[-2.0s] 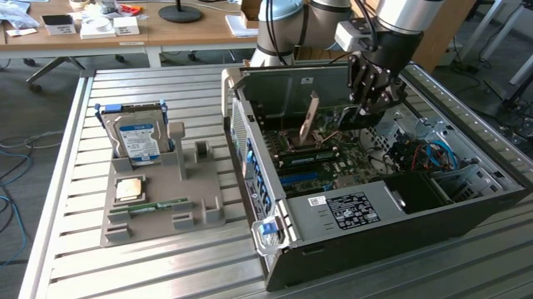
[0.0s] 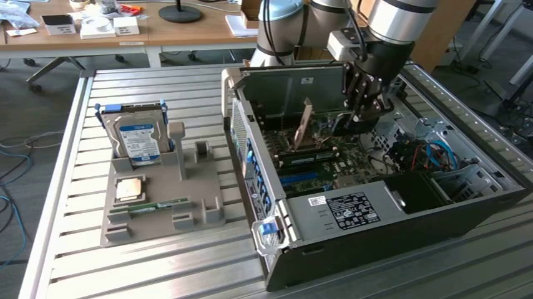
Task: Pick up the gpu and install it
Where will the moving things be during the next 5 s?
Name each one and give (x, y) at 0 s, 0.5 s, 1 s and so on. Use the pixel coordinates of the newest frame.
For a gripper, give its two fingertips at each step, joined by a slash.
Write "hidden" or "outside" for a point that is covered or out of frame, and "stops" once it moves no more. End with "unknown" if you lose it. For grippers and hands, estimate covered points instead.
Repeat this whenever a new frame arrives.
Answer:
gripper: (347, 118)/(351, 125) (346, 121)/(350, 127) (345, 123)/(349, 129) (345, 124)/(349, 130) (345, 124)/(349, 130) (346, 125)/(350, 131) (346, 125)/(350, 132) stops

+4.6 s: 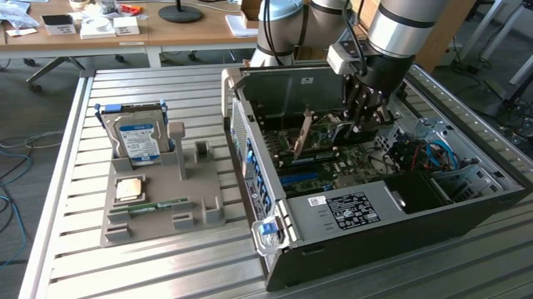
graphics card with metal bracket: (334, 137) (333, 138) (333, 138) (333, 138) (332, 138) (331, 138) (330, 140) (328, 141) (326, 143) (324, 145) (322, 147)
gripper: (347, 128)/(351, 135) (346, 129)/(350, 135) (346, 129)/(350, 135) (346, 129)/(350, 135) (345, 129)/(349, 136) (344, 130)/(348, 136) (343, 131)/(347, 137) (342, 132)/(346, 139) (340, 134)/(344, 140) (337, 135)/(341, 142) (335, 137)/(340, 143)

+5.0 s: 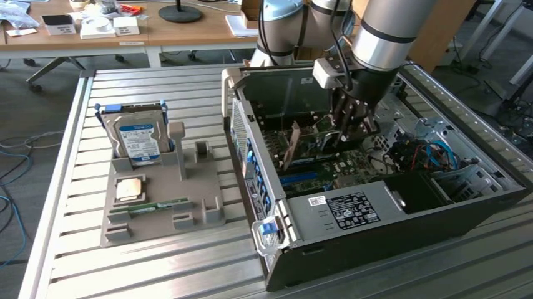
graphics card with metal bracket: (322, 147) (320, 149) (319, 150) (318, 150) (317, 151) (316, 151) (316, 152) stops
gripper: (335, 137)/(340, 143) (334, 138)/(338, 145) (333, 139)/(337, 145) (332, 140)/(337, 146) (331, 140)/(335, 147) (331, 140)/(335, 147) (330, 141)/(334, 148) (329, 144)/(333, 150) stops

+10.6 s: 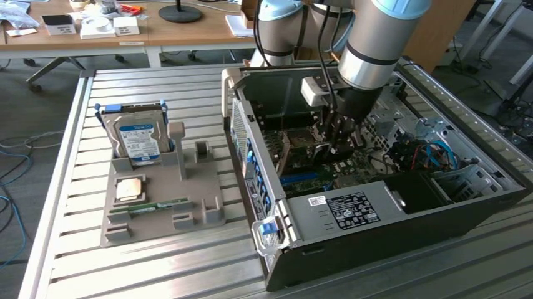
graphics card with metal bracket: (312, 159) (311, 159) (308, 160) (306, 160) (304, 161) (302, 161) (300, 162) (298, 162) (297, 163) stops
gripper: (326, 148)/(330, 155) (325, 149)/(328, 155) (321, 150)/(325, 156) (320, 150)/(323, 156) (318, 150)/(321, 157) (315, 151)/(319, 157) (314, 152)/(317, 158) (313, 152)/(316, 159) stops

